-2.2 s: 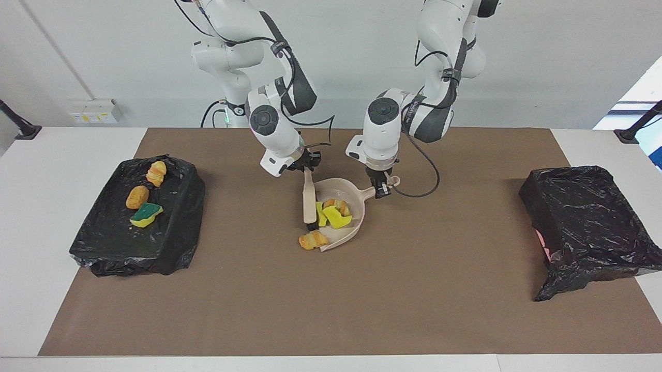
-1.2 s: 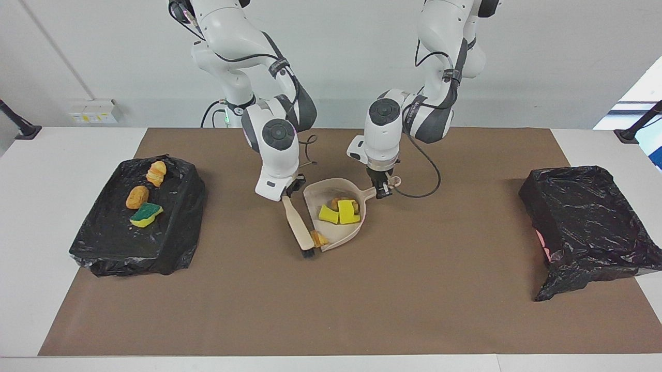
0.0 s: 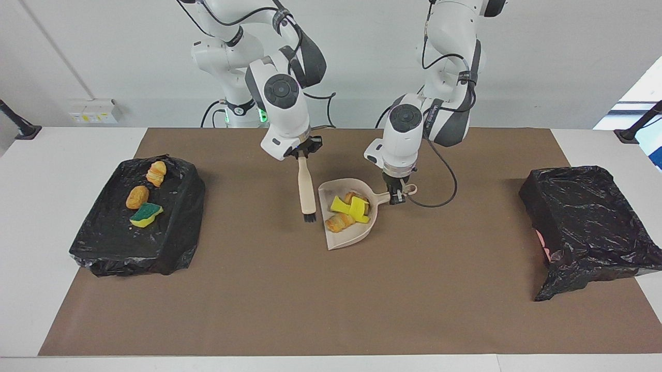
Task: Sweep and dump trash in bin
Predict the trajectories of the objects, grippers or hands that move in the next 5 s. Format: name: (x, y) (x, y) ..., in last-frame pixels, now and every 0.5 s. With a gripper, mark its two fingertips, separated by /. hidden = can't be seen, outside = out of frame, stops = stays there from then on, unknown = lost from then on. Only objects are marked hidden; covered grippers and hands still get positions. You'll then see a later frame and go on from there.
beige hand brush: (306, 187) (314, 175) (327, 153) (331, 152) stops
beige dustpan: (352, 211) (380, 210) (429, 208) (487, 205) (588, 200) (615, 199) (635, 187) (640, 179) (633, 181) (620, 191) (602, 201)
golden croissant: (339, 222) (368, 221) (420, 219) (480, 216) (581, 212) (604, 213) (572, 218) (561, 220) stops
brown pastry: (355, 200) (382, 198) (430, 193) (485, 189) (580, 184) (602, 183) (587, 183) (581, 185) (581, 186) (581, 187) hidden
small yellow sponge piece: (340, 206) (368, 204) (418, 201) (474, 197) (571, 194) (593, 196) (582, 202) (579, 205) (579, 206) (579, 206) hidden
large yellow sponge piece: (359, 210) (388, 208) (440, 204) (498, 199) (599, 192) (622, 192) (599, 190) (590, 191) (585, 195) (584, 211) hidden
robot's left gripper: (390, 196)/(392, 204) (422, 196)/(426, 204) (504, 182)/(510, 190) (586, 175)/(595, 183) (649, 167)/(659, 174) outside outside outside outside outside (645, 164)/(657, 172)
robot's right gripper: (298, 160)/(306, 159) (311, 135)/(319, 135) (325, 125)/(332, 124) (329, 129)/(335, 129) (329, 134)/(336, 134) (322, 136)/(346, 134) (292, 154)/(320, 156) (257, 149)/(288, 154) (209, 132)/(243, 138) (158, 121)/(193, 126) (138, 116)/(171, 122)

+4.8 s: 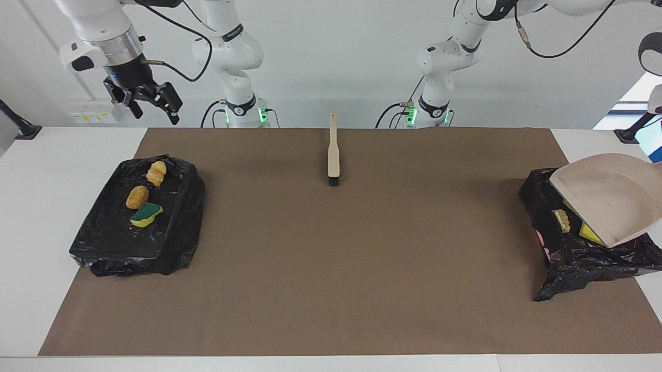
beige dustpan: (612, 197) (561, 212) (476, 236) (401, 250) (350, 258) (331, 260) stops
robot's left gripper: outside (572, 183)/(584, 191) (466, 193)/(477, 198) (381, 204)/(391, 206) (340, 214)/(349, 215) (328, 216)/(337, 217) (327, 218)/(350, 219) (374, 211)/(405, 212) (458, 161)/(494, 166) (502, 119)/(541, 123) (509, 120)/(548, 124)
robot's right gripper: (141, 116)/(174, 122) (139, 116)/(172, 122) (137, 118)/(174, 121) (137, 119)/(174, 120) (137, 122)/(175, 123) (141, 123)/(178, 123) (153, 124)/(189, 125) (155, 124)/(191, 125) (150, 123)/(186, 125) (145, 116)/(182, 117) (147, 116)/(184, 117)

